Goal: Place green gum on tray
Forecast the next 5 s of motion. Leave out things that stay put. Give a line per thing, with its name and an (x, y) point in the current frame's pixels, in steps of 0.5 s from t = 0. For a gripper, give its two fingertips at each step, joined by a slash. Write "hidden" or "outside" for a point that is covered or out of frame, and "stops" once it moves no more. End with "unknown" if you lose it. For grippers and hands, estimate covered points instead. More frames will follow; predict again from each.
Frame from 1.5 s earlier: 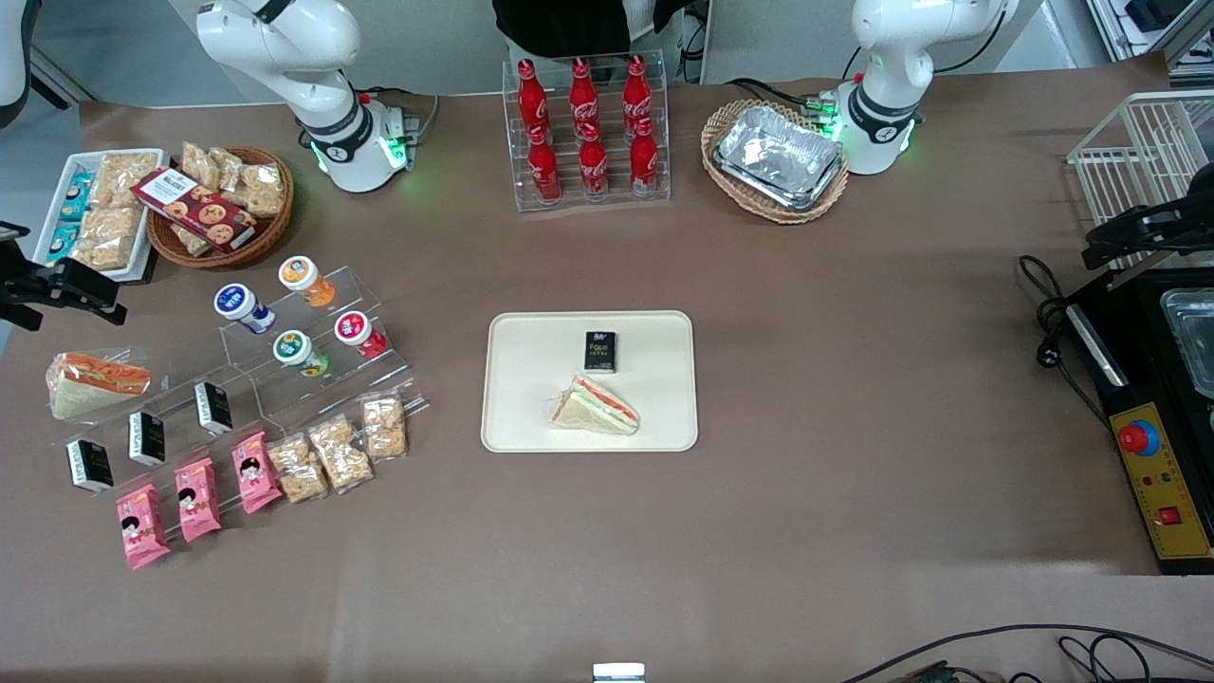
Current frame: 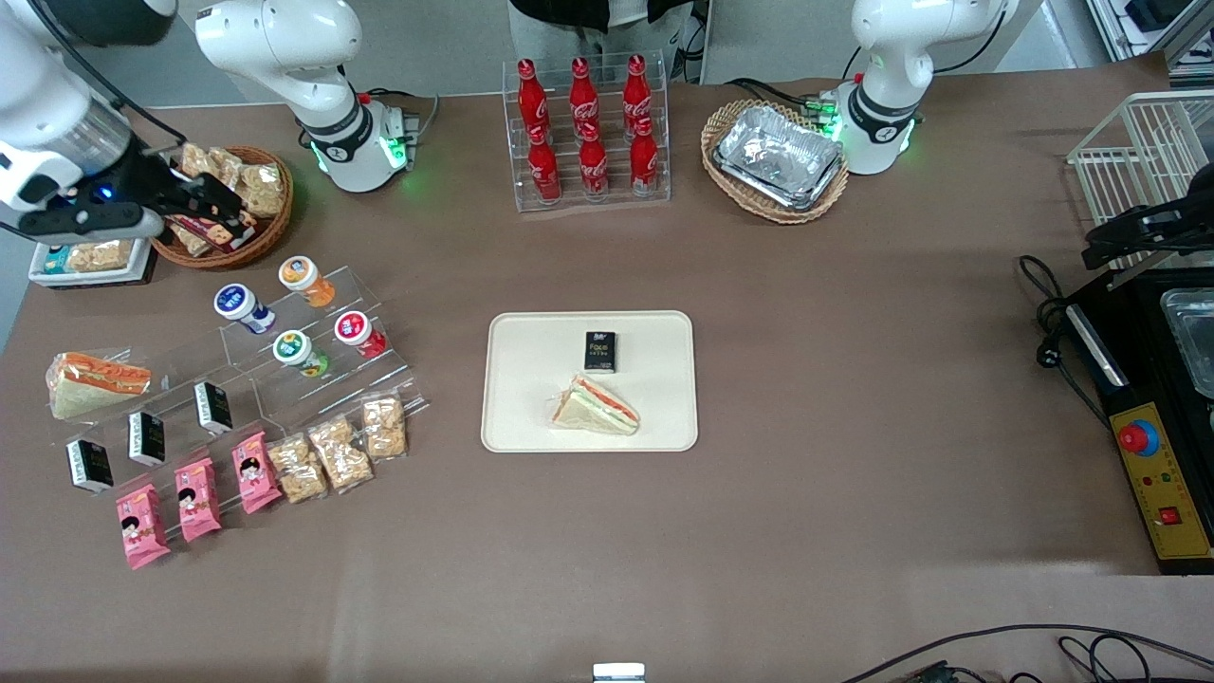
green gum bottle: (300, 353) (300, 353) (303, 354) (303, 355) (306, 356) (295, 339) (272, 307) (249, 274) (413, 279) (492, 327) (514, 347)
robot gripper: (239, 230)/(231, 201) (294, 304)/(296, 278) (312, 346)/(322, 321) (316, 355)/(327, 330) (316, 357)/(328, 334) (301, 340)/(314, 319) (276, 305)/(289, 284) (251, 271)/(264, 250) (413, 284)/(428, 262) (492, 334)/(504, 313) (514, 354)/(526, 333)

